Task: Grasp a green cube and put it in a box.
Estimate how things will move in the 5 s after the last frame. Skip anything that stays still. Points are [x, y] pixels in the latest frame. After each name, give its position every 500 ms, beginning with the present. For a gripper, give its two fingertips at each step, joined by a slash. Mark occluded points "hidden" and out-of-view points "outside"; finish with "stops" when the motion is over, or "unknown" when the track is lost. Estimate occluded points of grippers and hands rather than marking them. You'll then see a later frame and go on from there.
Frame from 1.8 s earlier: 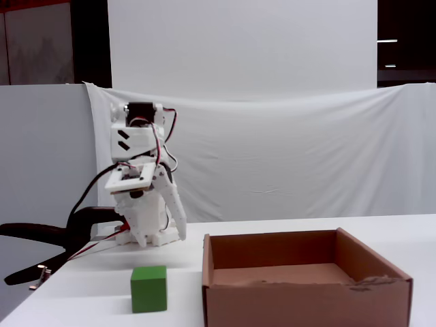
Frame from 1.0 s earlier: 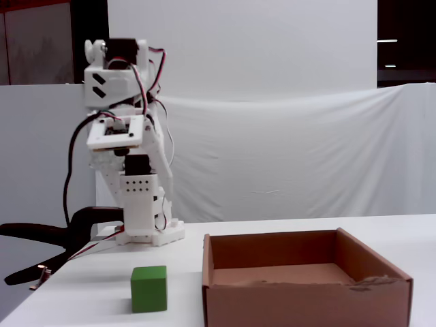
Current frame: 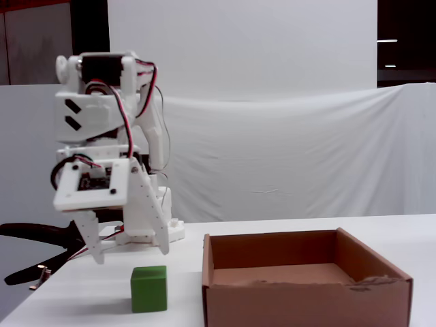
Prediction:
green cube: [149, 290] [148, 290] [147, 290] [146, 290] [147, 290] [147, 290] [151, 279] [158, 262] [189, 224] [247, 197] [277, 234]
robot gripper: [100, 262]/[166, 253] [109, 268]/[168, 260] [118, 274]/[170, 268] [127, 279]/[172, 275] [126, 287]/[181, 279] [126, 288]/[174, 283] [130, 278]/[174, 274] [136, 260]/[181, 256] [166, 224]/[211, 217] [223, 198]/[267, 188] [257, 236]/[296, 224]

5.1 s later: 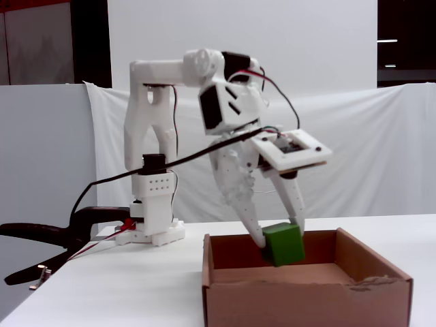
green cube: [282, 245] [272, 264] [266, 272] [261, 273] [257, 274] stops
robot gripper: [262, 246]/[300, 234] [253, 270]/[292, 261] [245, 272]/[289, 262] [238, 260]/[290, 248] [229, 247]/[286, 233] [212, 233]/[259, 219] [195, 218]/[233, 205] [176, 211]/[207, 199] [152, 234]/[181, 228] [132, 253]/[160, 251] [129, 255]/[158, 252]

